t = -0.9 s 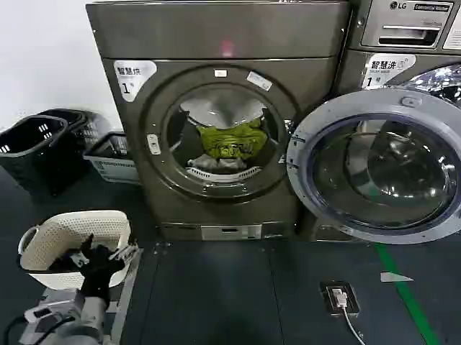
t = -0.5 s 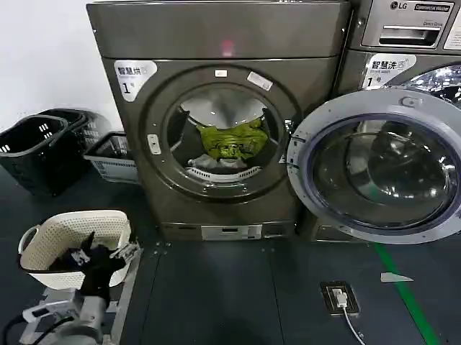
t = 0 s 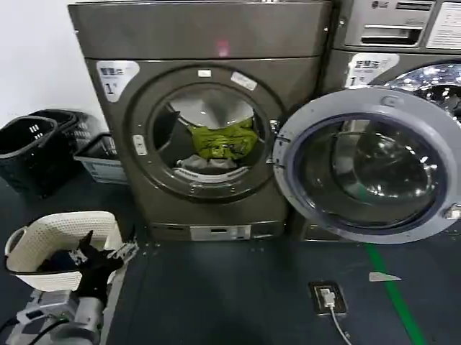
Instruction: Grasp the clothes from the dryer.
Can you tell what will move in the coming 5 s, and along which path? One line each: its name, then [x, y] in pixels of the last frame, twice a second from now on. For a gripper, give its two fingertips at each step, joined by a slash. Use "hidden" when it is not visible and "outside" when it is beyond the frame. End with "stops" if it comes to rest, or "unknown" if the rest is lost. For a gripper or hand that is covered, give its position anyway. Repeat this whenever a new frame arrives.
gray garment: [206, 165] [193, 165] [188, 166] [186, 171] [185, 178] [183, 185] [182, 194] [180, 201] stops
black robot gripper: [91, 230]/[134, 226] [94, 228]/[136, 224] [97, 227]/[138, 222] [100, 225]/[141, 222] [103, 225]/[144, 222] [107, 224]/[147, 222] [109, 224]/[150, 221] [114, 221]/[154, 219] [123, 206]/[160, 205] [141, 181]/[173, 182] [161, 162]/[187, 164]

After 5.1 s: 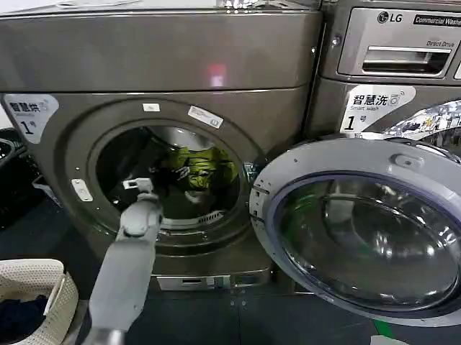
gray garment: [179, 202] [179, 202] [179, 202] [179, 202] [179, 202] [181, 201] [187, 199] [200, 194] [212, 180] [194, 165] [180, 164]
black robot gripper: [165, 158]/[190, 161] [174, 153]/[198, 157] [186, 160]/[202, 172] [184, 169]/[194, 184] [182, 178]/[186, 196] [182, 187]/[184, 200] [189, 190]/[191, 196] [203, 183]/[205, 187] [212, 162]/[215, 165] [185, 148]/[190, 149] [172, 156]/[176, 156]

